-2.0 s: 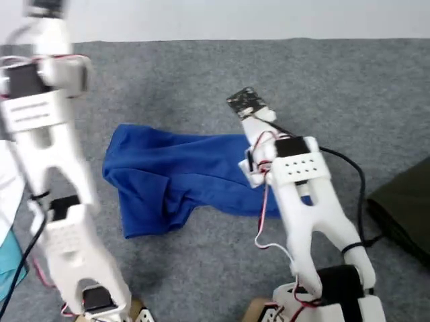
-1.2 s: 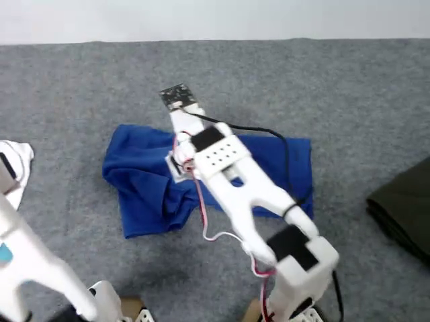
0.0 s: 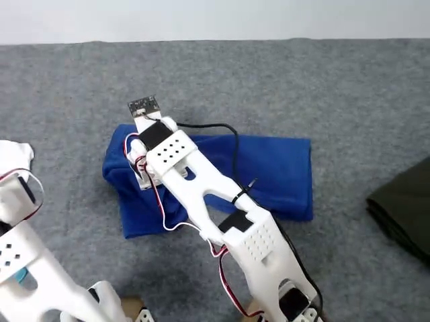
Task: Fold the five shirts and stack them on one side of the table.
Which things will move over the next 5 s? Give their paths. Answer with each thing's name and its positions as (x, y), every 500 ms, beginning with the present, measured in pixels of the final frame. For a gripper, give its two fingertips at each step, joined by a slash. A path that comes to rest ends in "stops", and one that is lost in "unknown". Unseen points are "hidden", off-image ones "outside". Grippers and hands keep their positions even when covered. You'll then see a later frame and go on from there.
left gripper: (36, 204)/(28, 211) (38, 205)/(30, 211) (38, 205)/(30, 211) (38, 205)/(30, 211) (38, 205)/(30, 211) (38, 205)/(30, 211) (39, 204)/(31, 211) (42, 203)/(34, 210) (44, 202)/(36, 209) (46, 201)/(38, 208) (53, 197)/(45, 203)
right gripper: (149, 184)/(163, 180) (154, 181)/(161, 178) (140, 200)/(147, 196) (117, 229)/(124, 223) (116, 231)/(124, 223) (136, 205)/(147, 198) (182, 179)/(193, 175) (189, 186)/(200, 183) (196, 194)/(206, 190) (203, 198)/(213, 195) (217, 189)/(227, 185)

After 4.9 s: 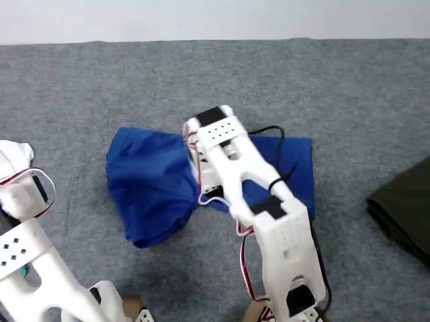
blue shirt: (201, 178) (201, 178) (201, 178) (201, 178) (198, 177) (194, 175) stops
left gripper: (46, 201)/(38, 208) (81, 182)/(70, 184) (117, 157)/(106, 157) (143, 140)/(133, 138) (139, 140)/(130, 138) (131, 137)/(121, 136) (131, 117)/(121, 116) (118, 127)/(107, 127) (101, 146)/(91, 146) (97, 147)/(86, 147) (92, 149)/(82, 149)
right gripper: (211, 195)/(220, 191) (243, 164)/(253, 162) (258, 151)/(268, 149) (262, 151)/(271, 150) (274, 151)/(283, 151) (275, 141)/(284, 141) (257, 133)/(267, 132) (248, 159)/(258, 157) (242, 193)/(252, 191) (244, 192)/(254, 189) (249, 197)/(259, 194)

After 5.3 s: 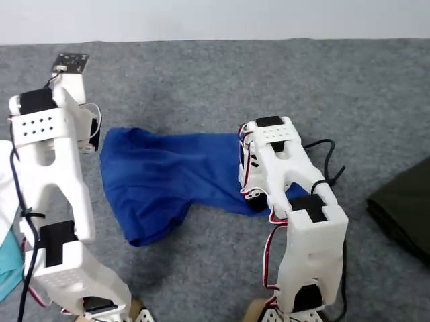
left gripper: (89, 151)/(79, 151) (89, 151)/(79, 151) (89, 152)/(79, 152) (89, 152)/(79, 152) (81, 152)/(71, 153) (71, 153)/(61, 154) (62, 153)/(51, 155) (53, 160)/(42, 162) (49, 163)/(38, 166) (29, 180)/(19, 184) (9, 196)/(1, 202)
right gripper: (255, 205)/(265, 202) (243, 199)/(253, 196) (255, 194)/(265, 191) (249, 165)/(259, 162) (232, 153)/(241, 150) (214, 147)/(223, 143) (196, 141)/(205, 137) (194, 142)/(202, 138) (184, 140)/(192, 135) (176, 143)/(185, 136) (180, 165)/(186, 157)

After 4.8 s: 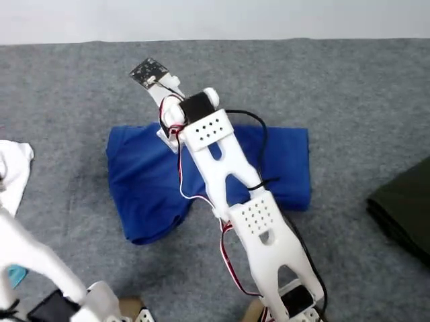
left gripper: (9, 196)/(1, 202) outside outside outside outside outside outside outside outside outside (50, 167)/(39, 170)
right gripper: (175, 148)/(183, 140) (187, 191)/(189, 181) (181, 221)/(179, 209) (177, 226)/(175, 216) (175, 226)/(173, 218) (184, 206)/(183, 199) (192, 184)/(192, 177) (187, 176)/(187, 168) (178, 175)/(180, 163) (177, 188)/(178, 177) (217, 157)/(221, 147)

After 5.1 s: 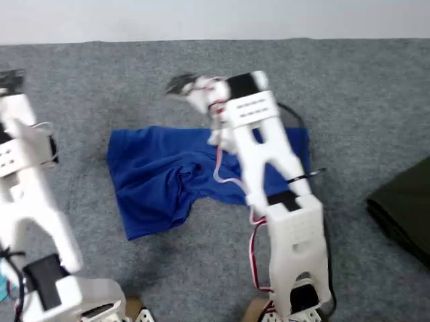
left gripper: (50, 167)/(39, 170) (110, 161)/(99, 160) (111, 157)/(101, 156) (111, 150)/(101, 150) (128, 149)/(118, 147) (134, 148)/(124, 146) (126, 140)/(117, 138) (120, 133)/(110, 131) (114, 122)/(104, 121) (110, 114)/(100, 113) (110, 113)/(99, 112)
right gripper: (224, 151)/(230, 141) (259, 158)/(265, 150) (272, 143)/(278, 137) (256, 146)/(264, 140) (261, 143)/(268, 137) (276, 137)/(283, 131) (281, 135)/(288, 129) (276, 135)/(283, 129) (274, 136)/(281, 130) (277, 136)/(284, 130) (285, 131)/(292, 125)

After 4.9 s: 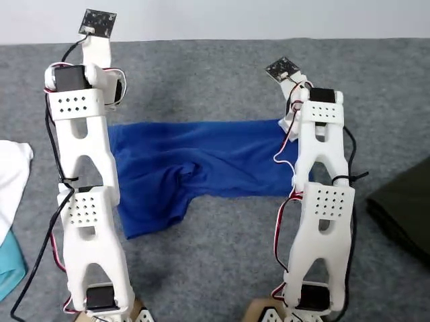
left gripper: (111, 114)/(100, 113) (105, 109)/(95, 109) (87, 128)/(76, 128) (134, 190)/(124, 184) (144, 200)/(136, 195) (155, 211)/(148, 206) (145, 195)/(138, 191) (135, 179)/(128, 175) (130, 165)/(123, 161) (132, 151)/(125, 147) (132, 143)/(126, 139)
right gripper: (290, 134)/(297, 129) (263, 118)/(272, 111) (251, 115)/(260, 109) (308, 122)/(317, 117) (329, 172)/(338, 171) (349, 223)/(358, 226) (349, 223)/(358, 227) (349, 224)/(358, 227) (348, 225)/(357, 228) (346, 227)/(355, 230) (345, 227)/(354, 231)

